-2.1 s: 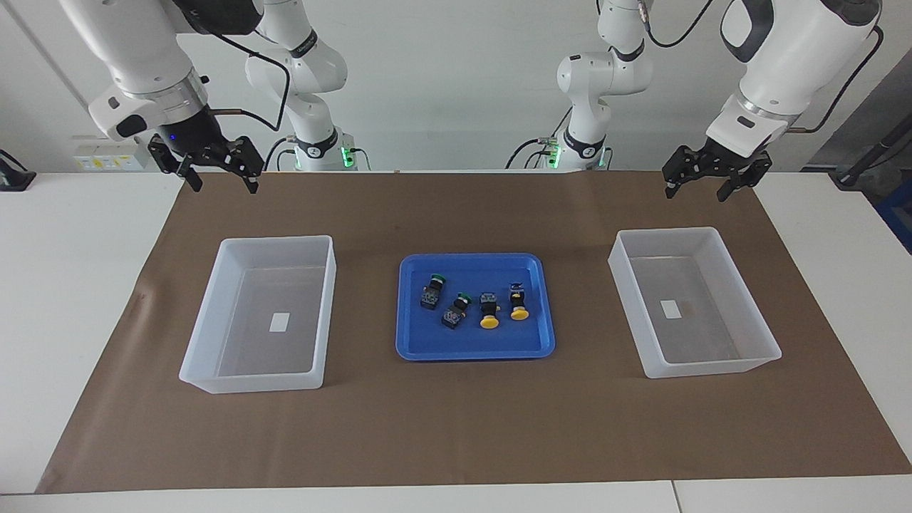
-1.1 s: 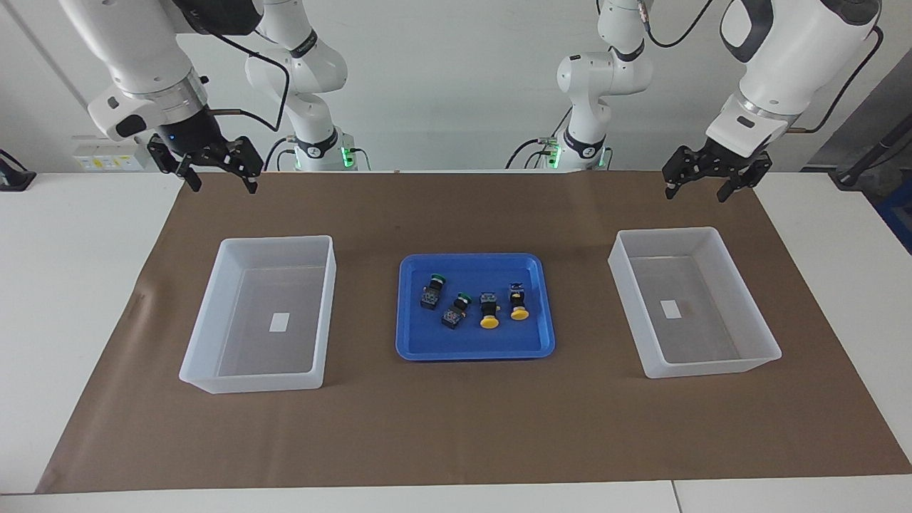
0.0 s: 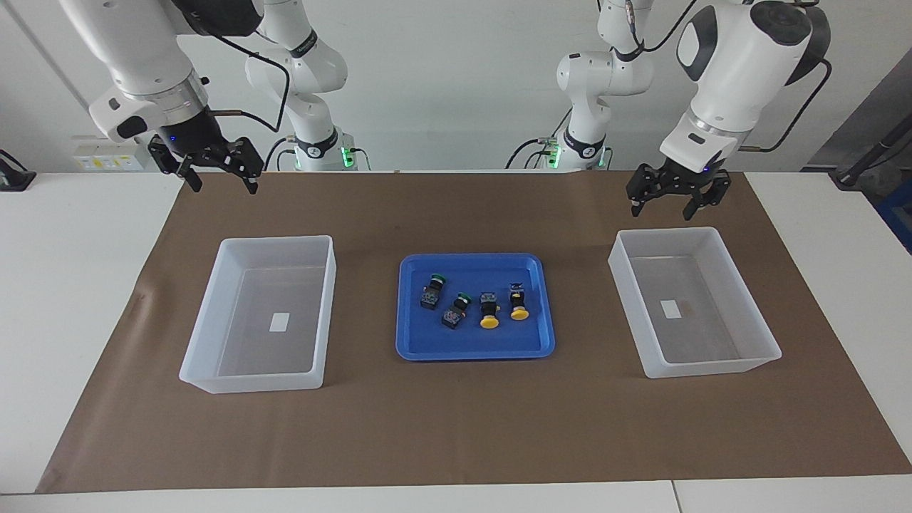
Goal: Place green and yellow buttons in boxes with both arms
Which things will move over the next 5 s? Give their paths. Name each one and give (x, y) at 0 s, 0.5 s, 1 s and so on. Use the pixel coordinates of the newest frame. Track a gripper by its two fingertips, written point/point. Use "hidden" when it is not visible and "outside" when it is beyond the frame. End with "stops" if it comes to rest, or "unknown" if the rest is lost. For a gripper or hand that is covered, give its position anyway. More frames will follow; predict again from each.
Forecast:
yellow push button: (517, 302) (517, 302) (517, 302) (517, 302) (517, 302) (524, 300) (554, 294) (628, 296) (696, 315) (705, 335) (699, 346)
robot's left gripper: (636, 214)/(684, 217) (571, 247)/(614, 247) (527, 266)/(567, 265) (506, 286)/(543, 285) (498, 292)/(533, 291) (510, 296)/(523, 295) (542, 281)/(556, 280) (613, 287)/(627, 285) (688, 301)/(703, 301) (689, 326)/(704, 326) (684, 343)/(699, 342)
robot's right gripper: (199, 187)/(251, 190) (200, 188)/(252, 190) (201, 188)/(252, 190) (201, 188)/(252, 190) (201, 188)/(253, 190) (202, 187)/(253, 189) (245, 199)/(295, 205) (351, 261)/(394, 272) (417, 295)/(457, 307) (438, 303)/(476, 316) (442, 302)/(474, 316)

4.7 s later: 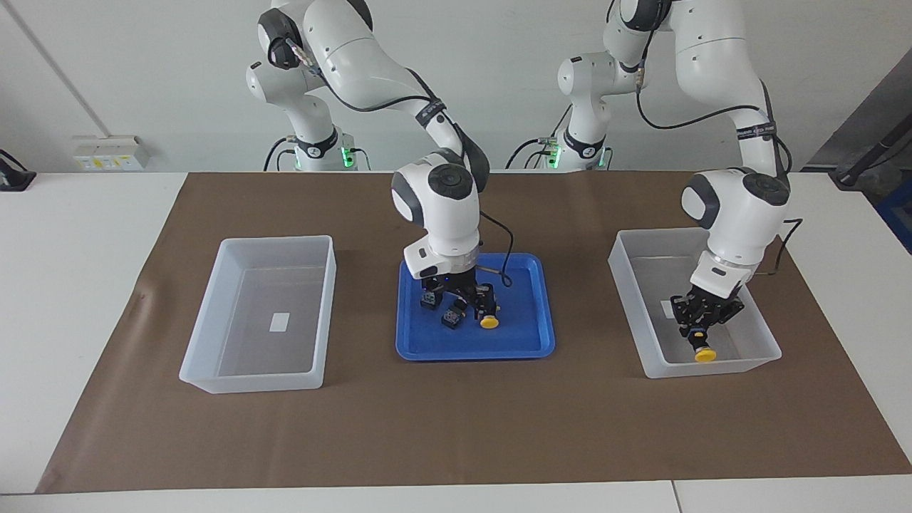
green push button: (456, 311) (456, 311) (456, 311) (452, 309) (415, 287) (311, 305) (239, 326) (248, 340) (256, 341) stops
robot's left gripper: (686, 335)/(701, 335) (683, 345)/(697, 344) (683, 347)/(700, 347) (682, 348)/(718, 347) (675, 311)/(720, 312) (621, 286)/(666, 290) (549, 277)/(593, 282) (490, 286)/(530, 289) (468, 299)/(505, 300) (470, 302)/(497, 303) (477, 306)/(493, 306)
robot's right gripper: (440, 303)/(476, 317) (442, 301)/(473, 315) (443, 305)/(468, 316) (447, 308)/(462, 315) (416, 286)/(433, 293) (289, 288)/(308, 293) (231, 325)/(250, 327) (247, 339)/(264, 343) (254, 337)/(269, 341) (237, 325)/(275, 334) (263, 295)/(308, 299)

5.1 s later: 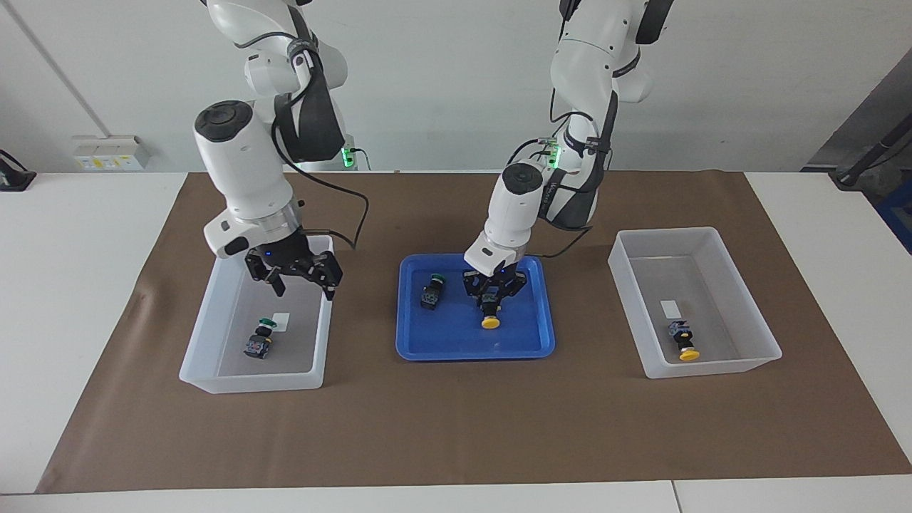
yellow push button: (490, 311) (557, 300) (655, 309) (719, 318) (727, 335) (708, 337) (699, 339) stops
green push button: (432, 291) (432, 291) (429, 291) (434, 290) (435, 289) (434, 294) (346, 288) (276, 283) (275, 291) (289, 299) (289, 298)
robot's left gripper: (479, 306)/(495, 306) (542, 293)/(560, 291) (640, 304)/(658, 301) (706, 310)/(723, 307) (713, 332)/(730, 329) (690, 331)/(706, 328) (685, 333)/(704, 331) (689, 326)/(728, 322) (680, 296)/(722, 294) (655, 245)/(700, 245) (678, 212)/(728, 212)
robot's right gripper: (281, 293)/(326, 297) (373, 294)/(414, 302) (426, 297)/(463, 305) (415, 292)/(452, 301) (419, 288)/(451, 296) (428, 293)/(446, 297) (337, 286)/(360, 291) (250, 281)/(274, 281) (266, 294)/(287, 293) (264, 295)/(295, 294) (229, 273)/(276, 274)

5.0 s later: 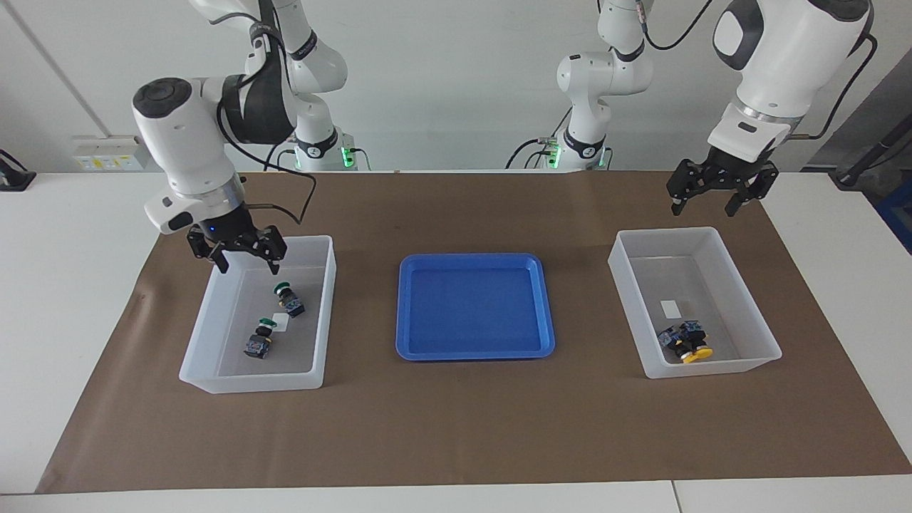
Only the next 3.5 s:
robot's left gripper: (679, 212)/(729, 212) (684, 196)/(734, 197) stops
robot's right gripper: (227, 270)/(274, 271) (193, 202)/(246, 205) (194, 185)/(247, 189) (192, 186)/(244, 189) stops

